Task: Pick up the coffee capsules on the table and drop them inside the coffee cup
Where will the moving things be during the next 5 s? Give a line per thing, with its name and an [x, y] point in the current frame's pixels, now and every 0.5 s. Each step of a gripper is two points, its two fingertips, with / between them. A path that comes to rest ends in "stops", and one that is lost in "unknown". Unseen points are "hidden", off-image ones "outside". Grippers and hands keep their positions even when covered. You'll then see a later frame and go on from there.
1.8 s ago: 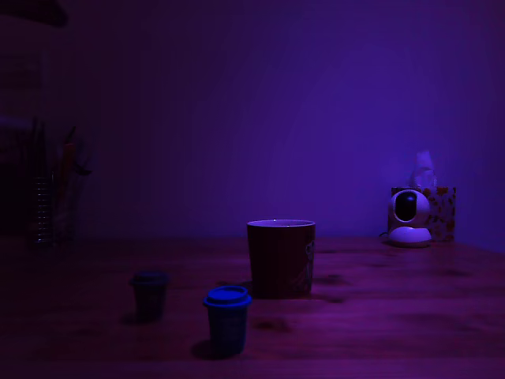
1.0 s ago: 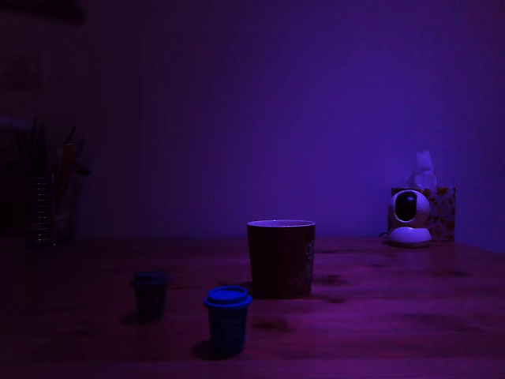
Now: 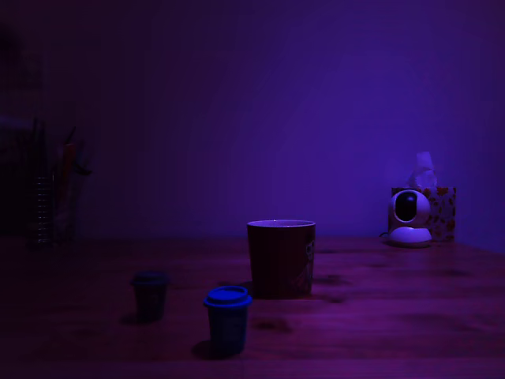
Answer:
dark coffee capsule: [150, 295] [150, 295] [150, 295] [150, 295] [150, 295] [150, 295] [153, 294] [154, 294] [154, 294] [153, 293] [154, 284]
gripper: [14, 53]/[14, 53] outside [22, 180]/[41, 169] [37, 212]/[55, 210] [90, 253]/[109, 257] [128, 286]/[147, 292] [137, 303]/[158, 307] [139, 308]/[162, 311] [155, 293]/[178, 295] [154, 302]/[172, 303] [160, 291]/[172, 292]

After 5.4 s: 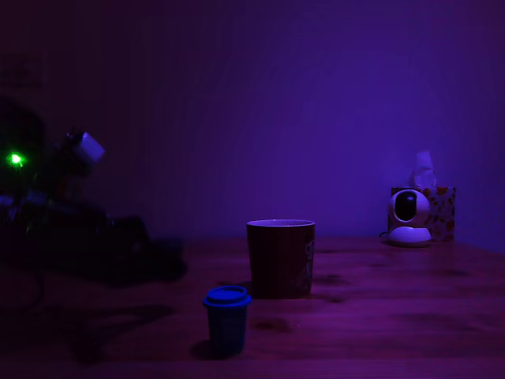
dark coffee capsule: [166, 260] [206, 205] [239, 182] [272, 158] [271, 176] [270, 193] hidden hidden hidden hidden hidden
gripper: [174, 269]/[186, 269] [212, 220]/[223, 216] [250, 190]/[260, 186] [274, 170]/[285, 167] [278, 199]/[289, 197] [275, 207]/[286, 205] [268, 212]/[294, 214] [273, 215]/[284, 216] [258, 174]/[259, 174] [225, 117]/[225, 117] [163, 88]/[163, 88]

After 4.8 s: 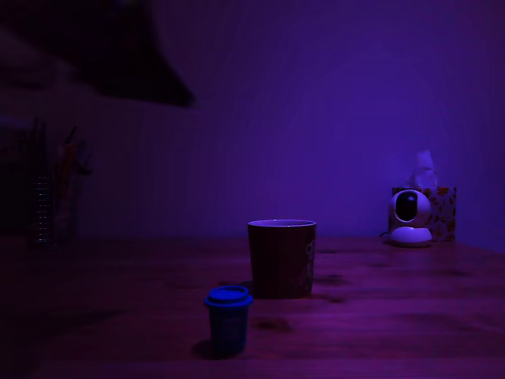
gripper: [188, 99]/[188, 98] [126, 65]/[127, 65] [96, 37]/[96, 36] [88, 85]/[88, 85] [46, 156]/[46, 156] [53, 185]/[47, 185] [121, 235]/[117, 240] [175, 296]/[177, 307] [182, 333]/[189, 343] [205, 295]/[215, 304] [221, 311]/[232, 324]

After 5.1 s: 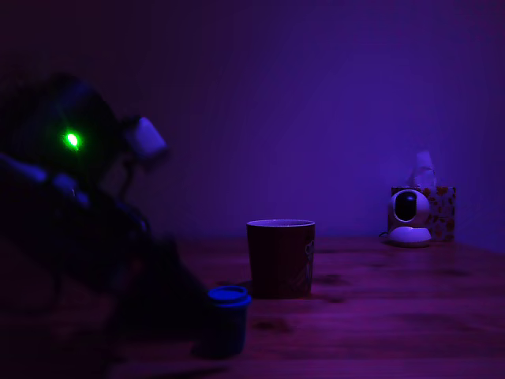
blue coffee capsule: [227, 320] [227, 320] [227, 320] [237, 286] [256, 206] [268, 159] [270, 146] [272, 133] [258, 133] [253, 151] [260, 169]
gripper: [226, 322]/[237, 337] [249, 324]/[263, 339] [245, 335]/[258, 350] [250, 333]/[258, 341] [277, 205]/[287, 207] [274, 144]/[284, 145] [276, 129]/[287, 127] [283, 142]/[294, 140] [261, 145]/[272, 143] [263, 156]/[273, 151] [275, 195]/[286, 192]

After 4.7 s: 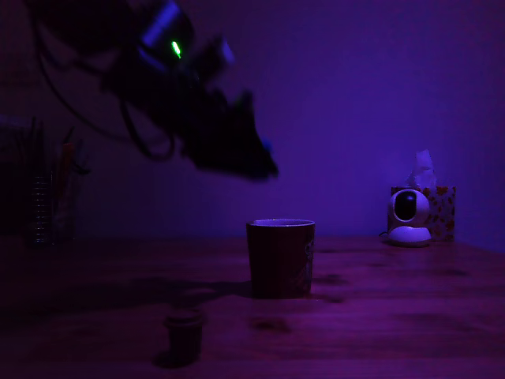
blue coffee capsule: [257, 160] [262, 175] [266, 190] [270, 202] hidden hidden hidden hidden hidden hidden hidden
gripper: [268, 174]/[278, 170] [274, 206]/[286, 204] [279, 215]/[291, 214] [276, 219]/[289, 218] [275, 227]/[304, 228] [287, 185]/[311, 183] [291, 177]/[292, 176] [290, 93]/[290, 93] [261, 75]/[261, 75] [212, 137]/[212, 137] [170, 188]/[171, 188]

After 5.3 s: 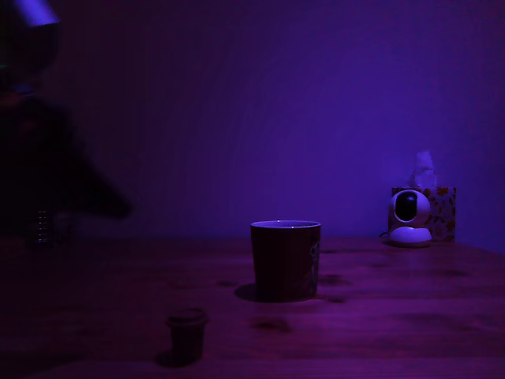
gripper: [130, 210]/[130, 210] [100, 206]/[100, 206] [78, 239]/[78, 239] [66, 268]/[65, 270] [71, 260]/[65, 274] [108, 287]/[104, 302] [144, 304]/[142, 320] [165, 333]/[164, 352] [198, 331]/[201, 349] [218, 337]/[221, 356] [218, 336]/[221, 356]

